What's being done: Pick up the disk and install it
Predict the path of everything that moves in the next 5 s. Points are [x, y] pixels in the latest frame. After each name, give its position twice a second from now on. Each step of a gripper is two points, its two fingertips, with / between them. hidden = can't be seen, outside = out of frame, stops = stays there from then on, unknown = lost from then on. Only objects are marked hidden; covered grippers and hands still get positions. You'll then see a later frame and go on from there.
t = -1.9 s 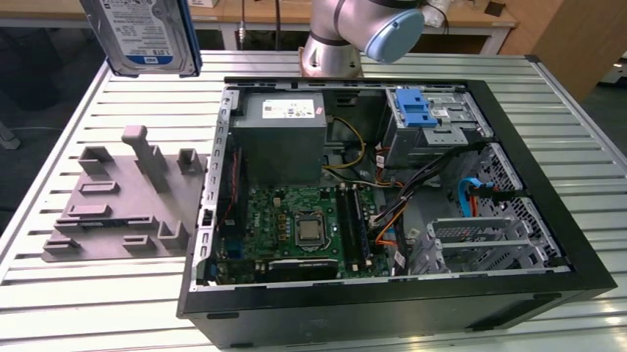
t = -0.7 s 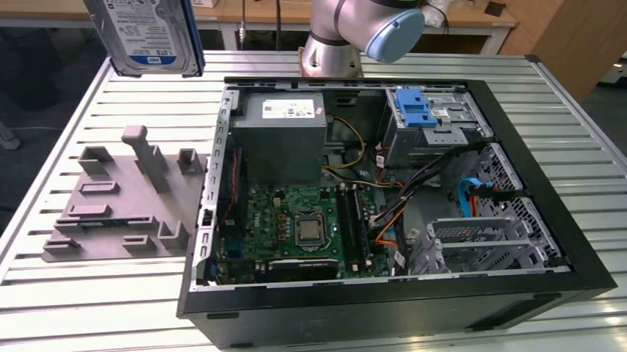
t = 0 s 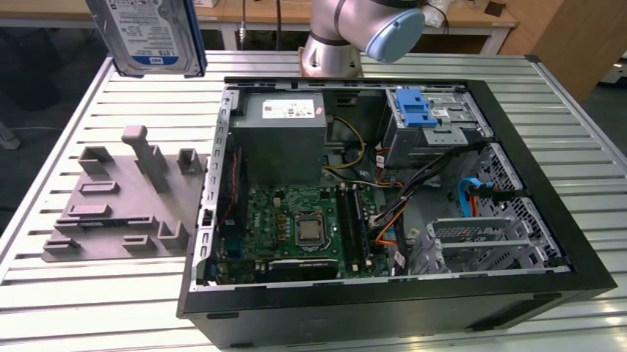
hard disk in blue caddy: [149, 21] [150, 21] [153, 22] [156, 22] [159, 22] [161, 22] [163, 22] [165, 22] [167, 22] stops

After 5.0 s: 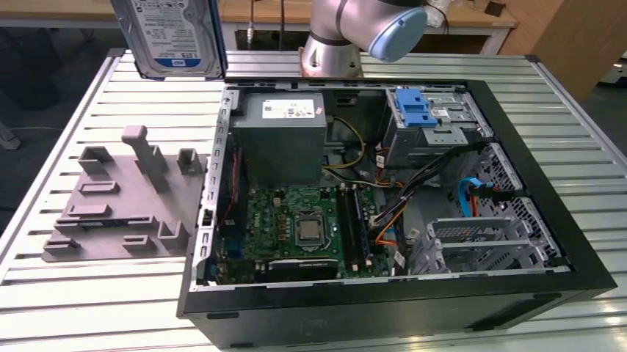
hard disk in blue caddy: [171, 22] [174, 23] [176, 24] [178, 25] [180, 27] [182, 31] [185, 34] [192, 37] [198, 41] [200, 44] [202, 47]
gripper: outside outside outside outside outside outside outside/[128, 3] outside/[142, 5] outside/[148, 9] outside/[148, 13] [157, 3]/[149, 16]

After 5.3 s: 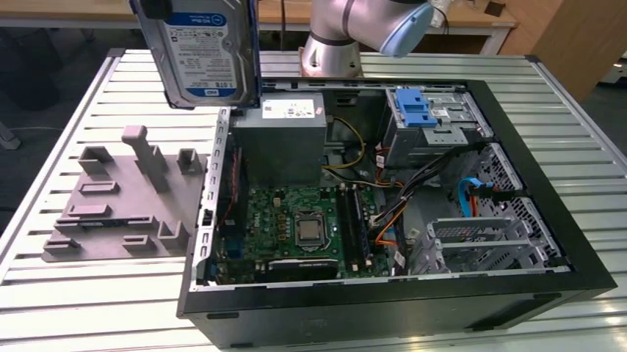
hard disk in blue caddy: [204, 49] [219, 50] [234, 51] [249, 51] [263, 52] [263, 52] [263, 53] [264, 58] [276, 61] [295, 64] [313, 65]
gripper: [159, 4]/[152, 18] [177, 6]/[170, 20] [193, 7]/[188, 21] [210, 8]/[206, 22] [224, 9]/[220, 23] [224, 9]/[221, 22] [224, 10]/[221, 23] [224, 14]/[220, 29] [235, 18]/[232, 33] [255, 21]/[252, 36] [279, 24]/[278, 38]

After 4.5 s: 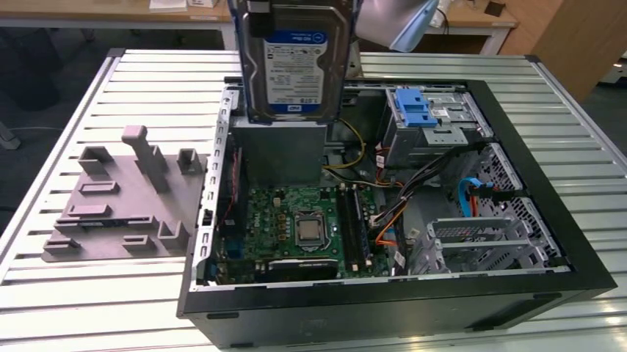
hard disk in blue caddy: [295, 64] [313, 65] [328, 66] [328, 66] [328, 66] [329, 67] [331, 75] [333, 86] [340, 94] [350, 102] [359, 110]
gripper: [255, 21]/[252, 36] [279, 24]/[278, 38] [292, 25]/[292, 40] [292, 25]/[292, 40] [292, 25]/[292, 40] [292, 26]/[292, 41] [292, 32]/[292, 48] [293, 44]/[293, 61] [297, 54]/[298, 72] [320, 57]/[322, 75] [327, 63]/[329, 82]

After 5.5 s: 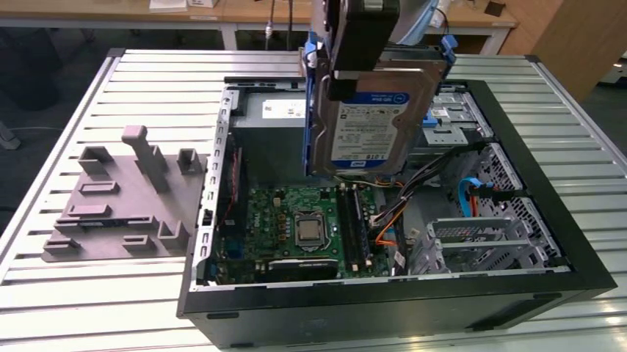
hard disk in blue caddy: [368, 117] [377, 128] [387, 134] [398, 139] [406, 148] [415, 157] [428, 162] [436, 171] [453, 176] [472, 179] [492, 181]
gripper: [328, 77]/[331, 97] [332, 89]/[334, 110] [347, 93]/[350, 115] [357, 98]/[361, 120] [359, 110]/[363, 134] [370, 119]/[376, 143] [386, 123]/[392, 148] [392, 134]/[398, 160] [408, 140]/[416, 166] [432, 144]/[441, 169] [456, 147]/[466, 172]

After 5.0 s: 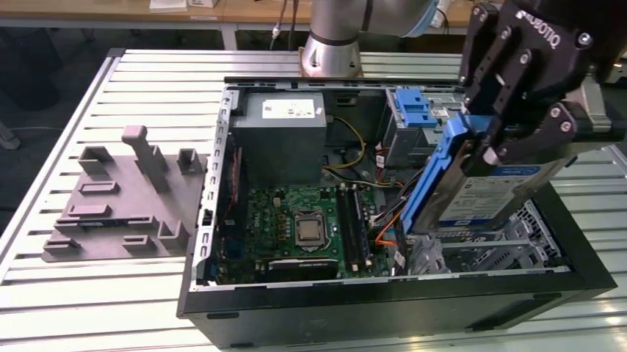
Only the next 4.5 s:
hard disk in blue caddy: [492, 181] [500, 182] [508, 184] [517, 185] [521, 187] [524, 188] stops
gripper: [456, 147]/[466, 172] [469, 148]/[481, 173] [471, 149]/[482, 174] [484, 152]/[496, 176] [492, 155]/[504, 180] [494, 157]/[506, 181] [497, 157]/[509, 181] stops

